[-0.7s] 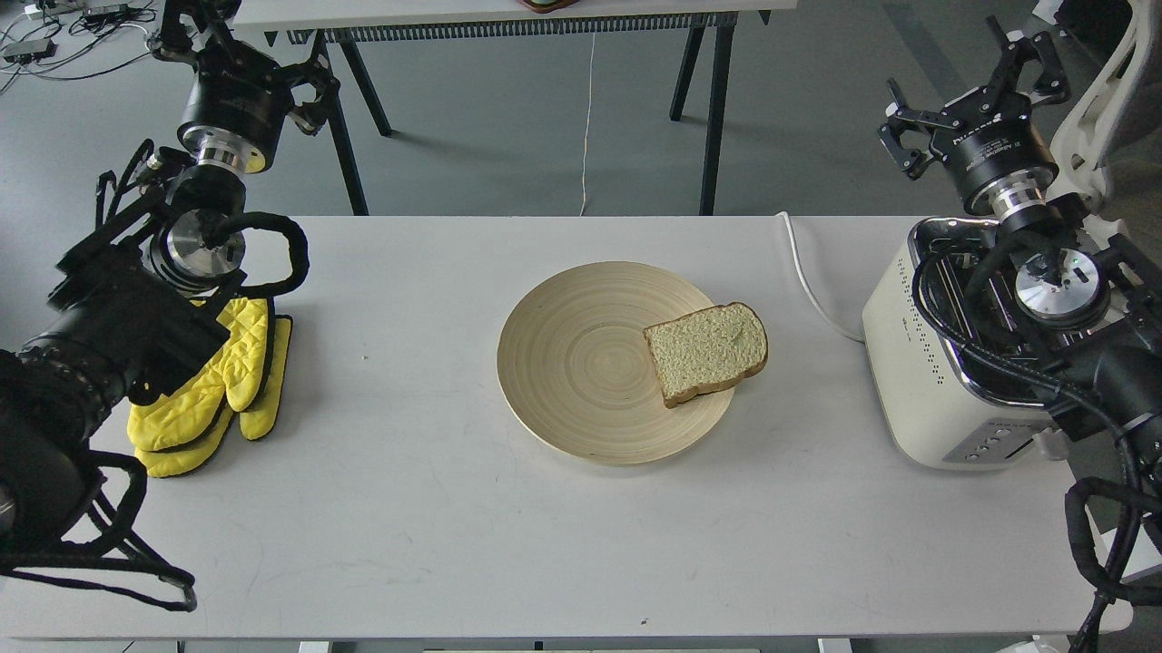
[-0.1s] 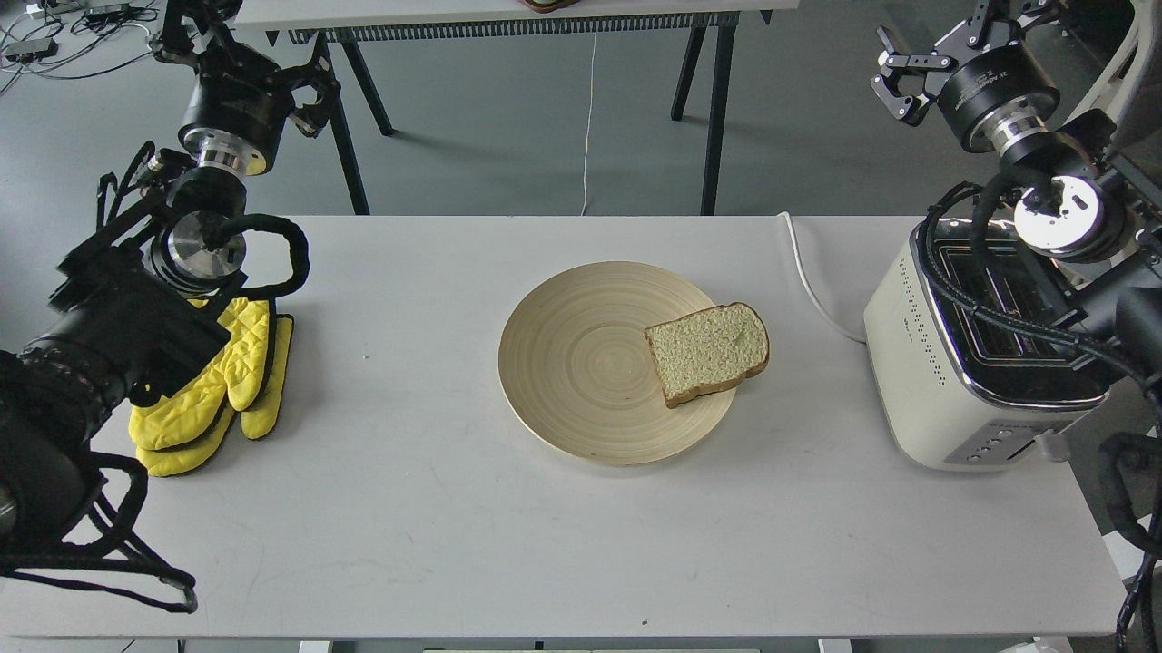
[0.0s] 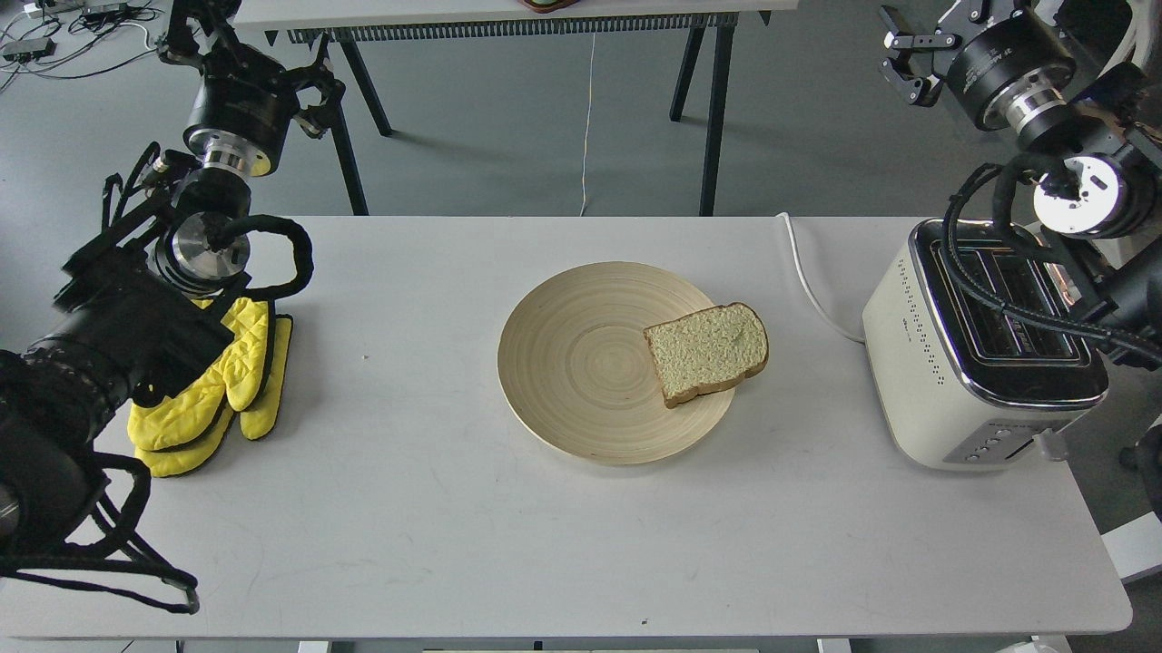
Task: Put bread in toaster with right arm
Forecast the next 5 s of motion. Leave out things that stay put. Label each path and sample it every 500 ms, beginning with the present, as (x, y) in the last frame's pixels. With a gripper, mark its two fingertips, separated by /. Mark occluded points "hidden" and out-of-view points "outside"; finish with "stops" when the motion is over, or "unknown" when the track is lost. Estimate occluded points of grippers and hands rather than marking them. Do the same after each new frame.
slice of bread: (706, 352) (706, 352) (706, 352) (706, 352) (704, 353) (700, 349) (748, 283) (895, 172) (1001, 207) (1021, 264) (996, 290)
robot's right gripper: outside/(887, 11) (775, 52)/(796, 104) (731, 253)/(783, 271) (740, 312)/(785, 319) (723, 330)/(762, 340) (736, 340)/(747, 342) (749, 282)/(753, 283) (946, 120)/(950, 121) (1051, 193)/(1055, 193) (1065, 226)/(1069, 226) (1004, 257)/(1085, 256)

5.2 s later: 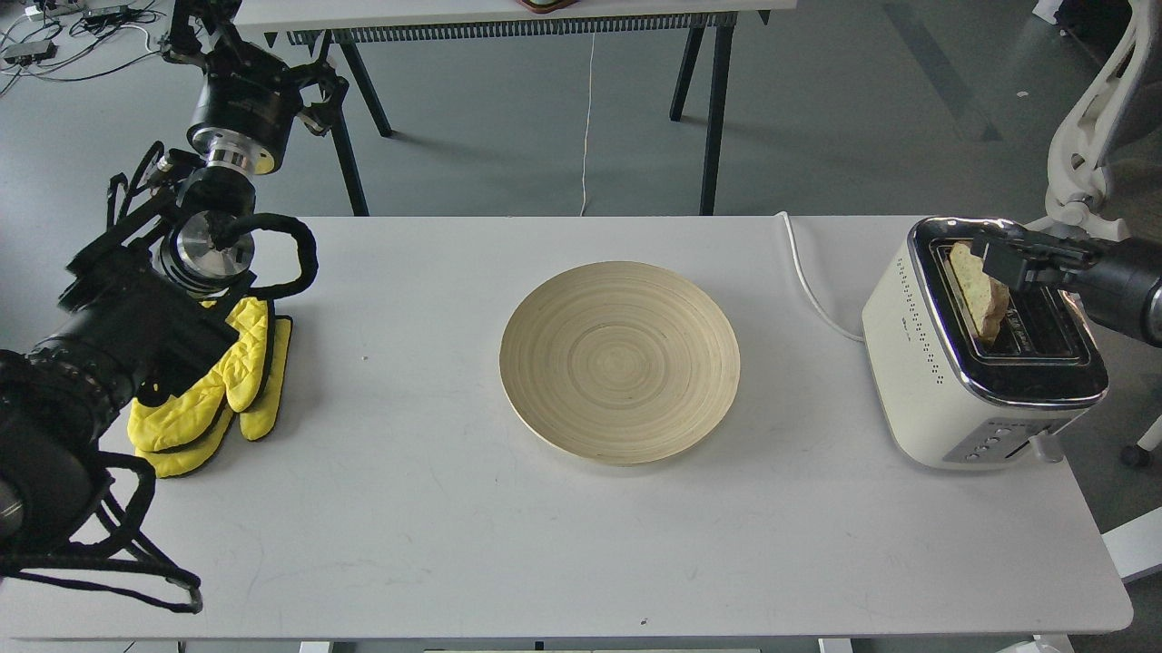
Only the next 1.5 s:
robot's right gripper: (976, 249)/(1053, 247) (906, 61)/(921, 130) (914, 19)/(848, 93) unknown

